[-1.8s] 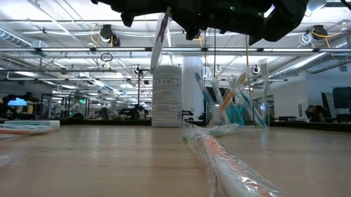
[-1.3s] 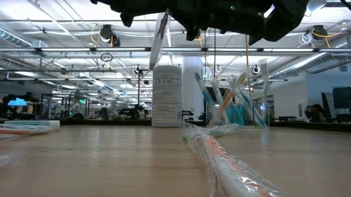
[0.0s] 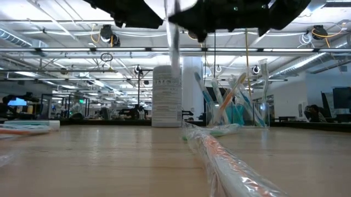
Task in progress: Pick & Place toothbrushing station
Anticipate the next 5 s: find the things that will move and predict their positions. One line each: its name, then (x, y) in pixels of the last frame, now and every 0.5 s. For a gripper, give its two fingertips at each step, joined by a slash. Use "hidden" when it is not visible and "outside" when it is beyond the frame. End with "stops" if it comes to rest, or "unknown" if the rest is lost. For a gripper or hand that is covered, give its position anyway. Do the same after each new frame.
wrapped purple toothbrush: (174, 32) (195, 62) (216, 92) (216, 94) stops
robot's left gripper: (159, 25)/(163, 22) (158, 30)/(162, 25) (159, 34)/(163, 30) (158, 38)/(162, 34) (157, 41)/(161, 37) (157, 42)/(161, 38) (158, 41)/(161, 38) (155, 46)/(158, 43) (156, 45)/(159, 41) (157, 43)/(160, 39) (157, 42)/(160, 39)
robot's right gripper: (170, 18)/(170, 19) (202, 53)/(202, 53) (208, 77)/(208, 78) (212, 86)/(214, 86) (210, 77)/(214, 78) (216, 32)/(218, 39) (302, 49)/(305, 64) outside outside outside (264, 37)/(264, 38)

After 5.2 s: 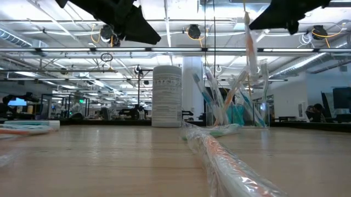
wrapped orange toothbrush: (251, 48) (255, 65) (254, 77) (252, 90) (251, 97) stops
robot's left gripper: (157, 42)/(160, 39) (157, 43)/(160, 41) (158, 42)/(161, 39) (158, 43)/(162, 38) (157, 47)/(160, 39) (170, 49)/(172, 37) (166, 87)/(169, 80) (88, 97)/(86, 97) (30, 122)/(32, 121) (28, 119)/(20, 113) (24, 94)/outside
robot's right gripper: (251, 28)/(251, 28) (254, 46)/(254, 46) (256, 78)/(256, 78) (256, 84)/(257, 83) (251, 71)/(256, 70) (246, 61)/(247, 65) (238, 42)/(237, 49) (213, 24)/(209, 34) (220, 74)/(219, 85) (219, 72)/(217, 83) (217, 73)/(215, 83)

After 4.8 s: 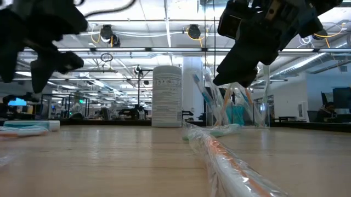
wrapped red toothbrush: (13, 132) (13, 132) (12, 132) (48, 102) (133, 49) (206, 5) (197, 11) (202, 21) (210, 33) (224, 30) (243, 37)
robot's left gripper: (34, 94)/(6, 84) outside outside (23, 123)/(19, 124) (187, 12)/(186, 12) outside outside outside (204, 18)/(205, 17) (201, 25)/(205, 21) (196, 39)/(200, 36)
robot's right gripper: (219, 72)/(216, 82) (216, 74)/(214, 83) (214, 73)/(212, 82) (188, 55)/(187, 58) (213, 25)/(210, 24) (205, 6)/(204, 11) (193, 9)/(193, 12) (199, 26)/(199, 27) (212, 40)/(212, 41) (212, 45)/(212, 45) (245, 46)/(246, 46)

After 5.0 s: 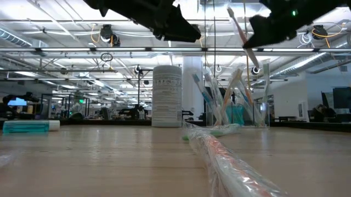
wrapped red toothbrush: (243, 37) (251, 60) (255, 80) (255, 91) (255, 95) stops
wrapped green toothbrush: (212, 132) (212, 132) (212, 132) (212, 132) (212, 132) (212, 132) (212, 132) (212, 132) (212, 132) (210, 131) (193, 100)
robot's left gripper: (196, 39)/(200, 36) (197, 36)/(201, 33) (197, 34)/(202, 31) (196, 36)/(201, 32) (196, 37)/(201, 33) (188, 57)/(193, 50) (202, 106)/(210, 100) (196, 133)/(201, 132) (210, 111)/(211, 110) (203, 138)/(210, 136) (190, 113)/(191, 112)
robot's right gripper: (245, 46)/(246, 46) (254, 75)/(255, 75) (255, 86)/(256, 86) (260, 102)/(262, 102) (257, 97)/(262, 97) (249, 56)/(255, 59) (222, 52)/(227, 53) (221, 42)/(225, 45) (221, 42)/(225, 45) (220, 41)/(225, 45) (220, 19)/(218, 27)

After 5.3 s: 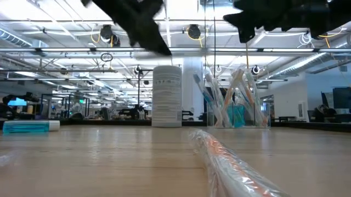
wrapped green toothbrush: (173, 54) (162, 13) (170, 13) (171, 14) (184, 30) (198, 46) (211, 62) (213, 83) (215, 91) (216, 95) (214, 99)
robot's left gripper: (171, 56)/(171, 56) (162, 8)/(162, 8) (171, 12)/(171, 12) (171, 13)/(171, 12) (171, 17)/(171, 17) (169, 35)/(171, 30) (165, 58)/(168, 51) (165, 58)/(168, 52) (164, 59)/(167, 52) (164, 61)/(167, 54) (158, 76)/(161, 69)
robot's right gripper: (232, 7)/(223, 18) (207, 3)/(204, 13) outside outside/(179, 4) (172, 5)/(173, 11) (172, 16)/(173, 16) (204, 43)/(205, 43) (207, 72)/(207, 72) (212, 82)/(213, 82) (213, 83)/(218, 82) (222, 63)/(227, 65)

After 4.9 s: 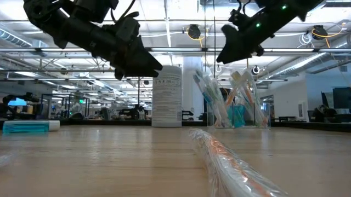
wrapped orange toothbrush: (230, 166) (230, 166) (230, 166) (230, 166) (68, 166) (68, 166) (72, 169) (134, 138) (196, 107) (212, 110) (234, 79)
robot's left gripper: (159, 74)/(162, 67) (159, 74)/(161, 68) (157, 80)/(159, 74) (154, 85)/(156, 79) (152, 88)/(152, 81) (124, 90)/(90, 88) (120, 163)/(73, 171) (144, 125)/(143, 125) (162, 105)/(161, 105) (170, 97)/(164, 102) (153, 21)/(148, 14)
robot's right gripper: (218, 62)/(224, 63) (206, 2)/(206, 13) (196, 18)/(200, 37) (195, 108)/(210, 129) (177, 125)/(191, 142) (181, 124)/(193, 142) (186, 130)/(197, 146) (184, 130)/(191, 143) (169, 107)/(173, 118) (181, 122)/(181, 123) (220, 71)/(221, 72)

